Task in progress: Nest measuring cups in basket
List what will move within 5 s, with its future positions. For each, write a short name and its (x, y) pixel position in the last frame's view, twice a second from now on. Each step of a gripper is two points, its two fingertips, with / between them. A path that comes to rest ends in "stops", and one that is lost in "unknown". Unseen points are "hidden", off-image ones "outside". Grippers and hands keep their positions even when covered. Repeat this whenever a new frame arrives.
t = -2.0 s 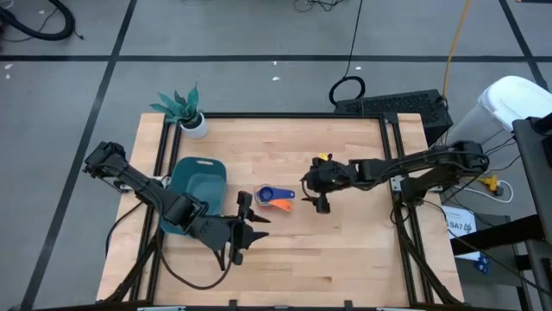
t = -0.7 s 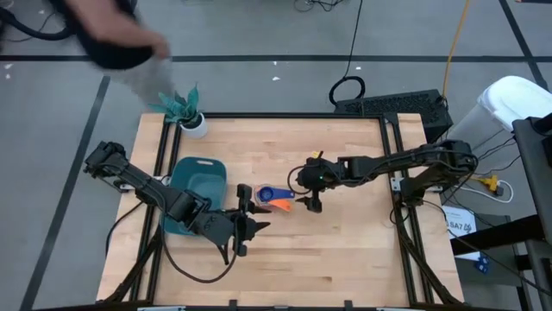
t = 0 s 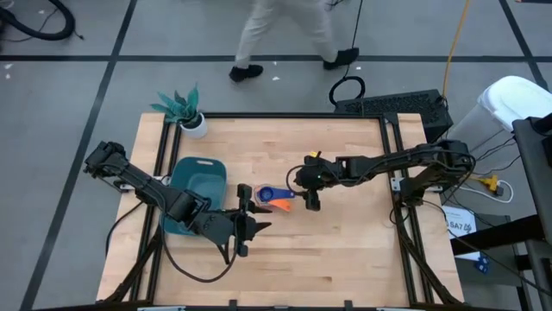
robot's left gripper: (273, 212)/(272, 224) (273, 212)/(272, 224) (273, 212)/(272, 224) (273, 212)/(273, 224) (273, 212)/(273, 223) (273, 211)/(273, 222) (268, 200)/(267, 211) (277, 205)/(272, 215) (286, 197)/(278, 211) (289, 196)/(281, 207) (287, 194)/(279, 206)
robot's right gripper: (294, 194)/(294, 183) (291, 183)/(291, 183) (289, 187)/(289, 187) (288, 195)/(288, 195) (289, 187)/(289, 187) (290, 195)/(290, 195) (302, 189)/(302, 189) (327, 207)/(327, 203) (335, 232)/(337, 221) (338, 244)/(340, 234) (337, 248)/(337, 237)

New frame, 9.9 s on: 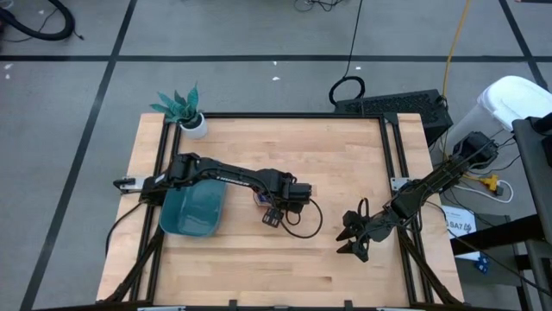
blue measuring cup: (273, 197) (273, 198) (272, 198) (269, 199) (265, 197) (264, 193) (257, 186) hidden (193, 188) (190, 186) hidden
orange and gray nested measuring cups: (271, 199) (270, 200) (269, 200) (266, 201) (262, 199) (261, 194) (254, 187) hidden (192, 190) (189, 187) hidden
robot's left gripper: (286, 198)/(280, 212) (285, 201)/(281, 210) (285, 201)/(281, 210) (280, 203)/(276, 211) (276, 203)/(272, 210) (277, 199)/(273, 206) (268, 186)/(263, 195) (242, 180)/(239, 189) (214, 193)/(210, 202) (208, 195)/(203, 202) (205, 181)/(203, 189)
robot's right gripper: (337, 252)/(336, 241) (337, 252)/(336, 241) (337, 252)/(336, 241) (337, 252)/(336, 241) (337, 252)/(336, 241) (337, 252)/(336, 241) (340, 251)/(340, 240) (339, 251)/(340, 241) (337, 249)/(338, 239) (332, 241)/(335, 233) (330, 238)/(333, 231)

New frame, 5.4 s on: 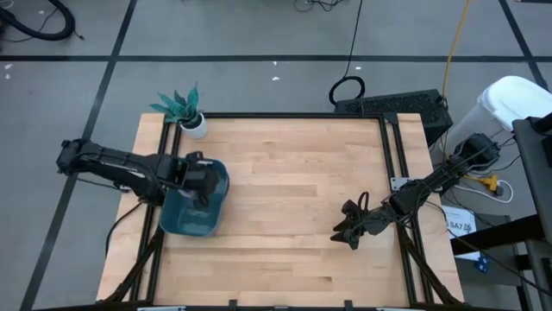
robot's left gripper: (211, 177)/(212, 185) (205, 171)/(211, 177) (205, 185)/(211, 190) (201, 179)/(208, 184) (201, 180)/(208, 184) (201, 181)/(208, 185) (201, 179)/(208, 183) (201, 180)/(209, 184) (201, 181)/(209, 185) (201, 181)/(212, 187) (198, 176)/(209, 183)
robot's right gripper: (330, 238)/(333, 231) (331, 239)/(333, 230) (335, 245)/(335, 234) stops

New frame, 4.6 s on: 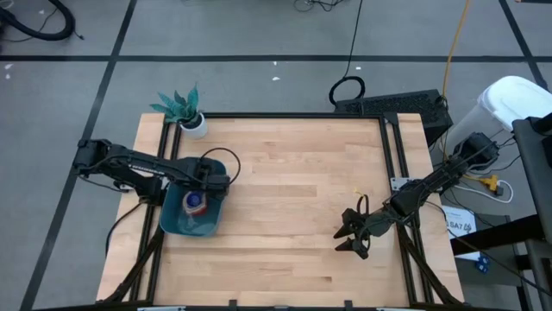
robot's left gripper: (202, 180)/(214, 187) (198, 173)/(211, 181) (206, 151)/(217, 160) (224, 149)/(225, 150) (250, 168)/(250, 168) (216, 161)/(216, 161) (205, 154)/(205, 154) (194, 153)/(195, 153) (179, 153)/(179, 153) (186, 161)/(186, 162) (193, 172)/(193, 172)
robot's right gripper: (335, 249)/(334, 238) (335, 249)/(334, 238) (335, 249)/(334, 238) (331, 242)/(332, 231) (328, 235)/(329, 225) (317, 227)/(317, 227) (294, 228)/(294, 228) (269, 228)/(269, 228) (250, 222)/(250, 222) (250, 208)/(250, 208) (245, 212)/(245, 212)

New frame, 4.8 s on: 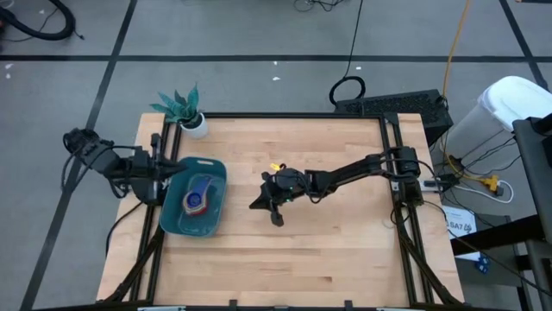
robot's right gripper: (250, 208)/(250, 208) (235, 212)/(235, 212) (232, 198)/(232, 198) (230, 196)/(230, 196) (224, 204)/(224, 204) (224, 200)/(224, 200) (224, 191)/(224, 191) (217, 208)/(217, 208) (217, 198)/(217, 198) (225, 202)/(225, 202) (291, 190)/(291, 190)

